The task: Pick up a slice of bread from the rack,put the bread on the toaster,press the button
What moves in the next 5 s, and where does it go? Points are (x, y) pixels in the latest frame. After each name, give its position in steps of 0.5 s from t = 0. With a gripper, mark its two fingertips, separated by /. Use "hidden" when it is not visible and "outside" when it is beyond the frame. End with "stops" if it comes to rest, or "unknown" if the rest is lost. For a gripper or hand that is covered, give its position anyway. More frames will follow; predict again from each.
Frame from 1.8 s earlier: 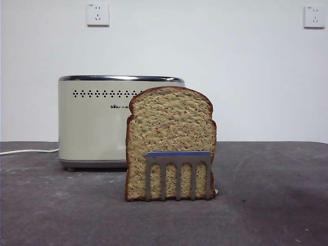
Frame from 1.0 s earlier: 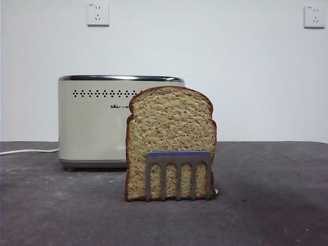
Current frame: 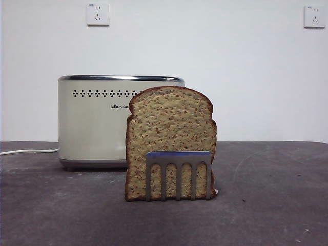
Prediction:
slice of multigrain bread: (171, 144) (171, 144) (171, 144) (171, 144) (171, 144) (171, 144) (169, 136) (157, 50) (133, 5) (120, 26) (121, 52)
left gripper: outside outside outside (157, 46)/(151, 58) (172, 100)/(164, 101) (172, 108)/(169, 107) (169, 101)/(167, 100) outside outside (121, 15)/(120, 15) (119, 30)/(118, 29)

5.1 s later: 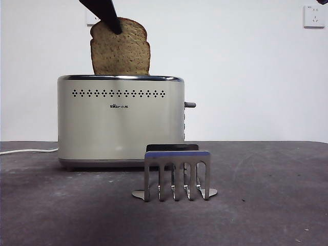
slice of multigrain bread: (120, 55) (119, 83) (117, 86) (117, 86) (117, 86) (117, 92) (117, 106) (116, 108) (116, 108) (116, 92) (116, 87)
grey toaster lever: (190, 105) (190, 105) (190, 105) (190, 105) (190, 105) (190, 111) (191, 124) (191, 128) (191, 129) (191, 111) (191, 106)
left gripper: (119, 33)/(118, 33) (119, 60)/(118, 60) (126, 55)/(120, 56) outside outside outside outside outside outside outside outside
right gripper: (322, 4)/(318, 1) (317, 12)/(313, 8) (288, 19)/(285, 16) (237, 44)/(234, 42) (200, 72)/(198, 71) (190, 99)/(188, 98) (187, 120)/(186, 118) (189, 124)/(188, 122) (192, 125)/(190, 123) (212, 34)/(210, 32) outside

